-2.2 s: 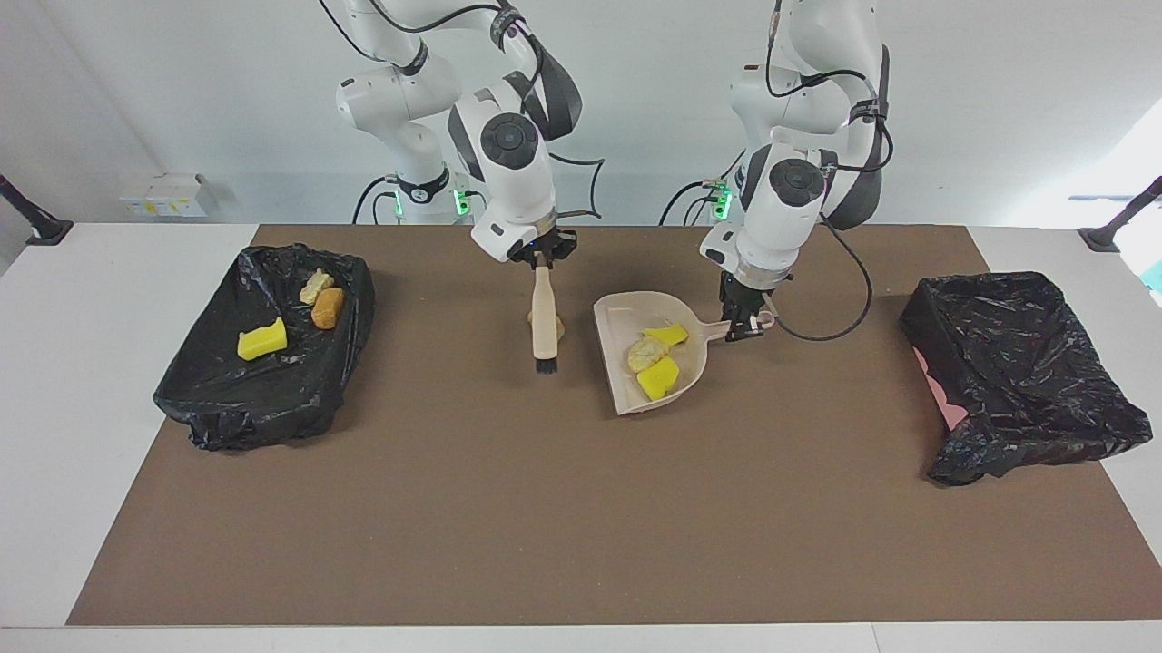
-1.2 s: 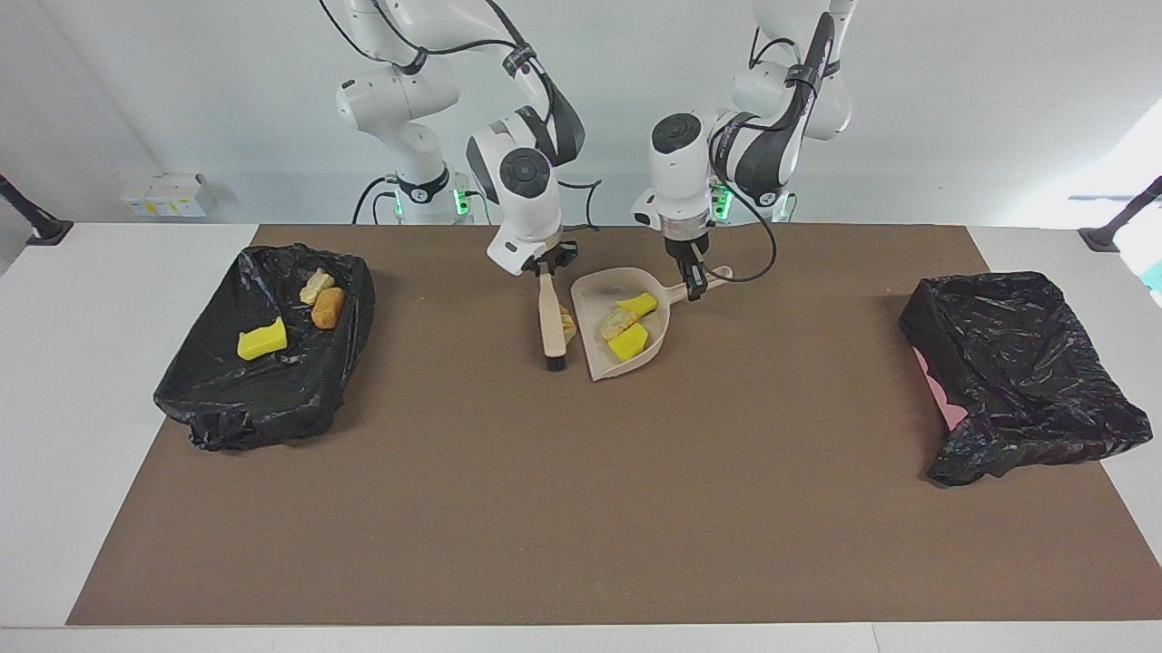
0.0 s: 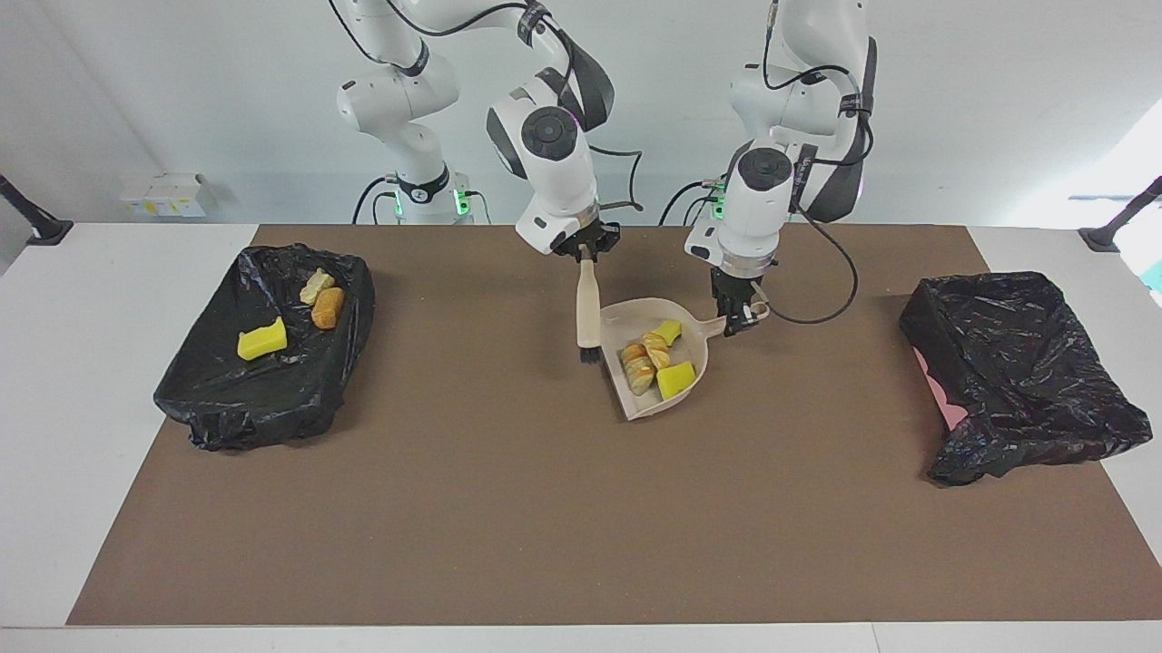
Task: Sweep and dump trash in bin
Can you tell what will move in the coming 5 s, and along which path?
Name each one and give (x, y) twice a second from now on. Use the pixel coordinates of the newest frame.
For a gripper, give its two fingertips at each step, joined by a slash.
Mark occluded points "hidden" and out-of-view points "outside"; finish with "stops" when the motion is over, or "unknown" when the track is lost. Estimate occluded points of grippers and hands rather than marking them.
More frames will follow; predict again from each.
wooden-handled brush: (588, 307) (576, 282) (595, 248) (588, 247) (592, 241) stops
beige dustpan: (655, 354) (713, 364) (798, 359) (896, 335) (999, 321) (1057, 338) (1072, 320) (1092, 301) (1111, 283) (1017, 303) (899, 329)
striped croissant piece: (637, 366) (696, 379) (780, 374) (879, 350) (980, 338) (1032, 357) (1017, 361) (1006, 364) stops
pale bread piece: (655, 350) (716, 361) (805, 356) (905, 332) (1007, 320) (1055, 336) (1033, 337) (1024, 344) stops
large yellow sponge piece: (675, 379) (740, 393) (829, 394) (930, 371) (1036, 355) (1092, 368) (1084, 351) (1077, 358) (1073, 374) stops
small yellow sponge piece: (665, 334) (724, 339) (807, 332) (904, 310) (1003, 297) (1059, 312) (1029, 301) (1016, 306) (1010, 316) stops
robot's left gripper: (723, 323)/(729, 335) (788, 328)/(796, 342) (883, 325)/(893, 340) (988, 302)/(999, 317) (1108, 283)/(1122, 297) outside outside outside outside (1092, 223)/(1109, 237) (946, 252)/(964, 261)
robot's right gripper: (581, 259)/(594, 258) (569, 236)/(582, 235) (585, 208)/(597, 207) (581, 209)/(592, 209) (587, 207)/(599, 207) (585, 207)/(601, 207) (586, 219)/(609, 219) (512, 219)/(561, 222) (418, 215)/(476, 217) (358, 222)/(420, 232) (326, 216)/(386, 229)

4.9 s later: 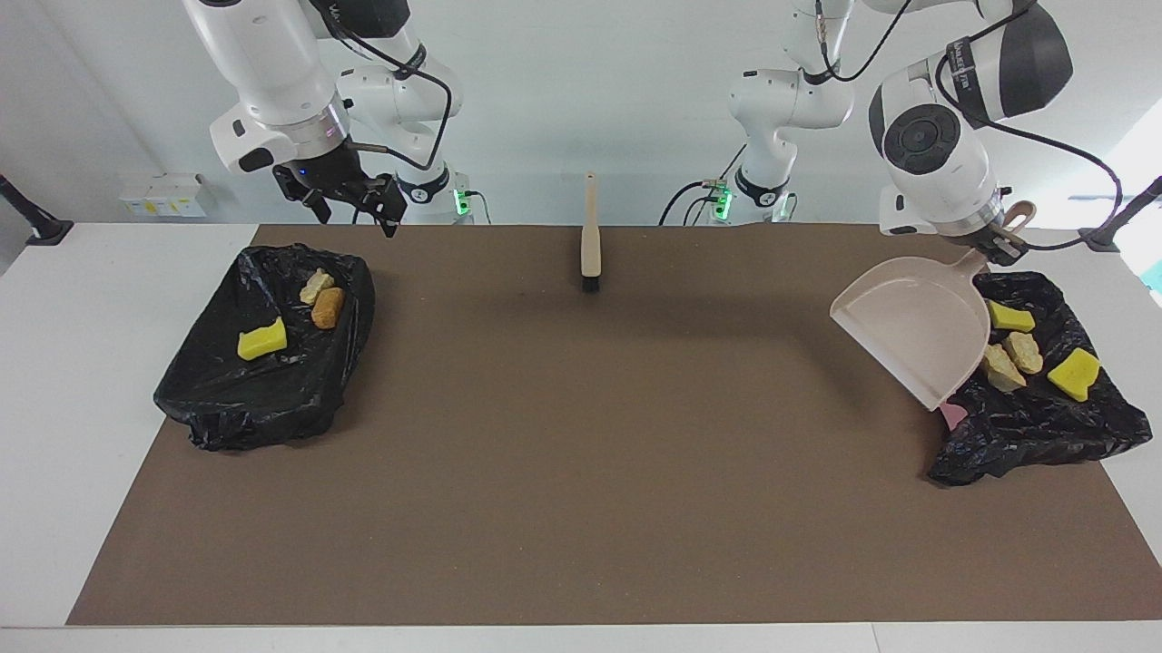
beige dustpan: (917, 323) (854, 344) (799, 355) (711, 365) (637, 388) (603, 401) stops
robot's left gripper: (982, 245)/(999, 256) (883, 261)/(902, 267) (805, 273)/(824, 276) (722, 281)/(740, 285) (633, 317)/(649, 320) (599, 340)/(623, 340) (625, 352)/(674, 349) (707, 353)/(760, 351) (798, 340)/(855, 344) (885, 317)/(942, 323) (897, 299)/(957, 302)
robot's right gripper: (329, 218)/(390, 231) (318, 217)/(377, 230) (314, 219)/(373, 231) (305, 212)/(365, 224) (303, 211)/(363, 223) stops

